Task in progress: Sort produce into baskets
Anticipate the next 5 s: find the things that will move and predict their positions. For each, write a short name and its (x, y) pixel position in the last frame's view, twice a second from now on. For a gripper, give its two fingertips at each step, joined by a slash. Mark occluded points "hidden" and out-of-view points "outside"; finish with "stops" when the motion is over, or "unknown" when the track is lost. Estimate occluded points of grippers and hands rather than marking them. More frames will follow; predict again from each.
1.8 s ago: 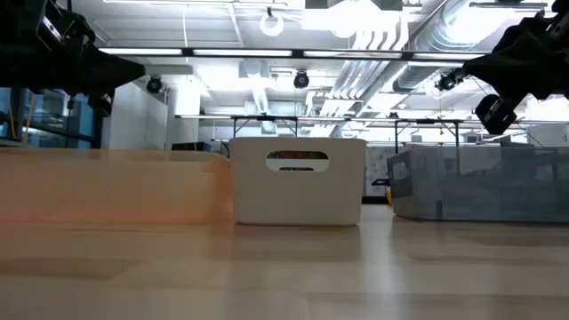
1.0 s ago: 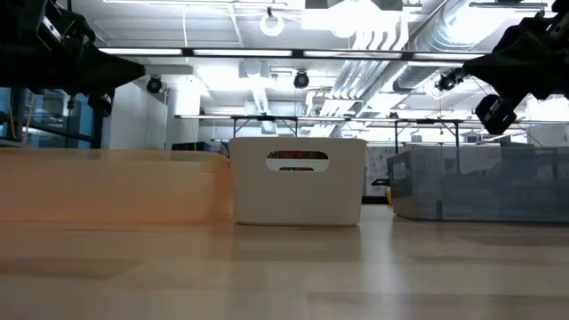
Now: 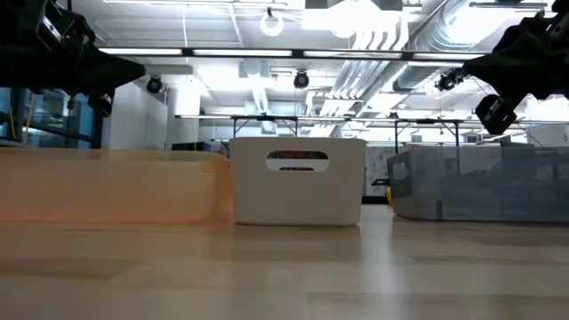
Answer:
robot's left gripper: (145, 73)/(145, 73) (145, 73)/(145, 73) (145, 73)/(145, 73) (145, 72)/(145, 72) (136, 12)/(136, 12) outside outside outside outside outside outside

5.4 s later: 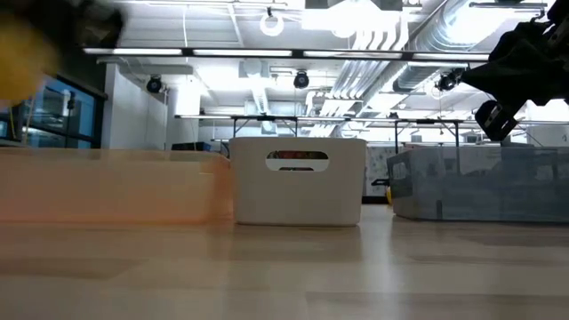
yellow lemon: (12, 60) (276, 70) (298, 139) (311, 180) hidden hidden hidden hidden hidden hidden hidden
robot's left gripper: (64, 54)/(3, 41) (282, 77)/(278, 69) (299, 70)/(294, 51) (282, 29)/outside (279, 27)/outside outside outside outside outside outside outside
robot's right gripper: (464, 80)/(464, 80) (464, 80)/(464, 80) (464, 80)/(464, 80) (464, 80)/(464, 80) (453, 14)/(453, 14) outside outside/(477, 19) outside outside outside outside

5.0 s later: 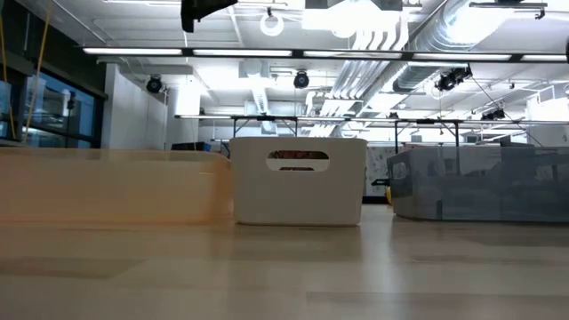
orange fruit: hidden (437, 43) (316, 82) (313, 92) (303, 181) hidden hidden hidden hidden hidden hidden
robot's left gripper: outside outside outside outside (230, 32)/(243, 9) (190, 157)/(210, 155) (195, 167)/(204, 170) (182, 179)/(185, 185) (185, 191)/(186, 198) (208, 174)/(212, 176) (269, 98)/(276, 83)
robot's right gripper: outside (409, 35)/(422, 61) (303, 74)/(319, 96) (299, 84)/(317, 106) (292, 82)/(319, 118) (298, 60)/(321, 97) (300, 58)/(325, 94) (301, 58)/(326, 94) (300, 56)/(326, 93) (303, 57)/(329, 92) (347, 14)/(367, 47)

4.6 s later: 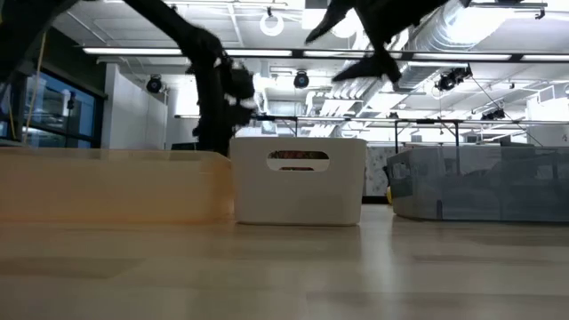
orange fruit: hidden (270, 76) (276, 97) (277, 102) (285, 93) hidden hidden hidden hidden hidden hidden
round yellow produce piece: (396, 195) (396, 195) (396, 195) (396, 195) (396, 195) (396, 195) (396, 195) (395, 195) (393, 195) (383, 172) (364, 118)
robot's left gripper: (221, 161)/(227, 159) (275, 97)/(282, 79) (279, 119)/(287, 101) (278, 122)/(291, 104) (289, 110)/(300, 86) (267, 126)/(280, 98) (290, 87)/(305, 54) (266, 79)/(277, 63) (249, 89)/(260, 76) (261, 73)/(269, 60) (287, 54)/(295, 29)
robot's right gripper: (308, 43)/(332, 78) (351, 11)/(370, 45) (352, 16)/(373, 48) (354, 20)/(375, 53) (354, 20)/(375, 53) (360, 33)/(384, 67) (390, 144)/(423, 152) (374, 185)/(406, 192) (372, 202)/(401, 202) (392, 191)/(402, 189) (352, 121)/(360, 128)

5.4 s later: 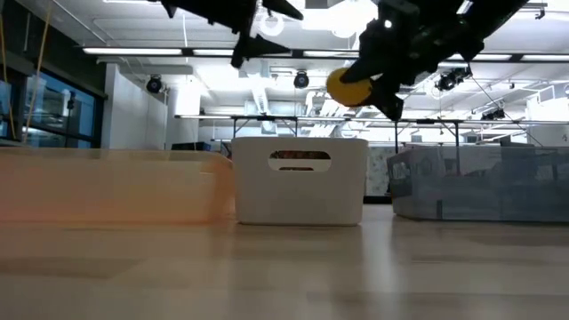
round yellow produce piece: (349, 87) (312, 178) hidden hidden hidden hidden hidden hidden hidden hidden hidden
yellow lemon: hidden hidden hidden hidden hidden hidden hidden (339, 110) (300, 93) (303, 104) (304, 132)
robot's left gripper: (289, 47)/(301, 17) (239, 14)/outside (217, 59)/(224, 30) (221, 61)/(229, 31) (218, 65)/(228, 37) (218, 65)/(228, 37) (213, 36)/(218, 5) (204, 46)/(211, 19) (205, 46)/(210, 19) (205, 46)/(210, 16) (215, 20)/outside
robot's right gripper: (342, 86)/(343, 105) (311, 105)/(317, 129) (375, 153)/(398, 159) (415, 174)/(439, 175) (420, 195)/(437, 194) (426, 202)/(440, 200) (400, 165)/(410, 167) (334, 101)/(339, 118) (295, 81)/(308, 107) (298, 85)/(314, 114) (300, 63)/(314, 103)

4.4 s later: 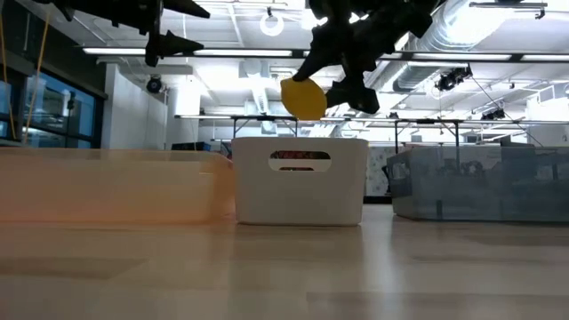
yellow lemon: (303, 99) (304, 127) (305, 155) (305, 166) stops
dark red apple: hidden hidden hidden hidden hidden hidden hidden hidden hidden (37, 46) (138, 46)
robot's left gripper: (204, 46)/(210, 18) (211, 24)/outside (199, 62)/(211, 29) outside outside outside outside outside outside outside (140, 50)/(152, 26)
robot's right gripper: (299, 84)/(313, 111) (297, 73)/(313, 114) (328, 34)/(339, 65) (323, 61)/(336, 86) (320, 66)/(332, 92) (320, 65)/(331, 91) (320, 65)/(332, 92) (321, 66)/(332, 92) (321, 67)/(332, 92) (321, 67)/(332, 92) (331, 36)/(337, 70)

